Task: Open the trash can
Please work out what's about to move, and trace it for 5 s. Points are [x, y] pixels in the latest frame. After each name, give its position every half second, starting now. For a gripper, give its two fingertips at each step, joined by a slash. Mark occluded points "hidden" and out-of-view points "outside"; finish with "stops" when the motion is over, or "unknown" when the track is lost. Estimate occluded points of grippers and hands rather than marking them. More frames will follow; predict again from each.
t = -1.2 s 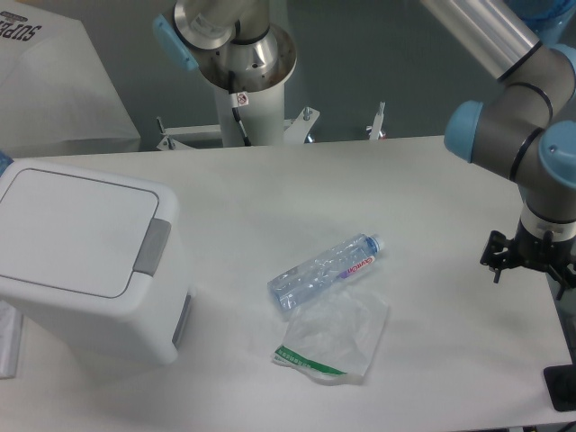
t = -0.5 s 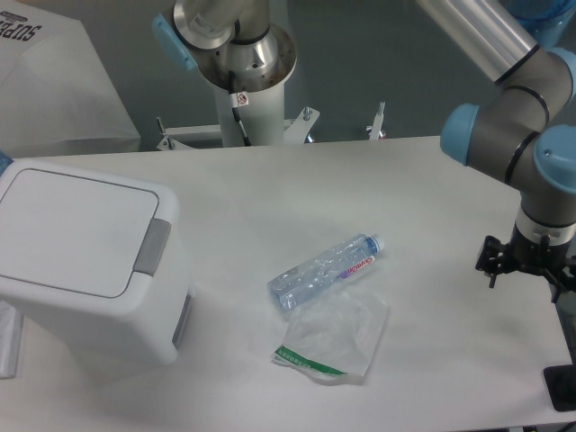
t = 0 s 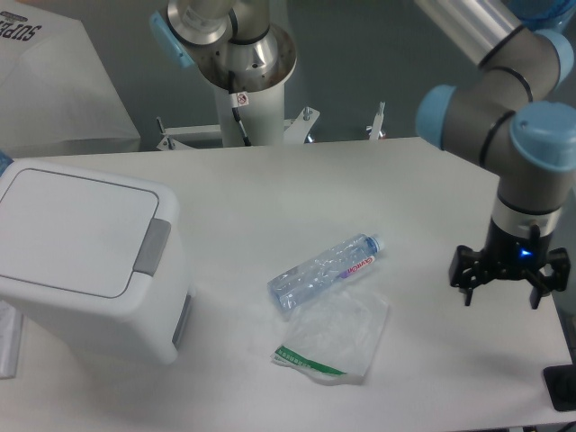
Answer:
white trash can lid: [74, 232] [74, 232] [74, 232] [74, 232] [74, 232] [74, 232] [72, 230] [67, 224] [38, 211] [4, 203] [4, 207]
gripper: [538, 303]/[475, 302] [489, 301]/[425, 296] [423, 288]/[355, 282] [349, 277]/[280, 270] [263, 274]/[193, 263] [232, 270]/[164, 256] [225, 269]/[157, 255] [223, 269]/[156, 255] [230, 272]/[164, 260] [232, 266]/[164, 254] [376, 280]/[309, 277]

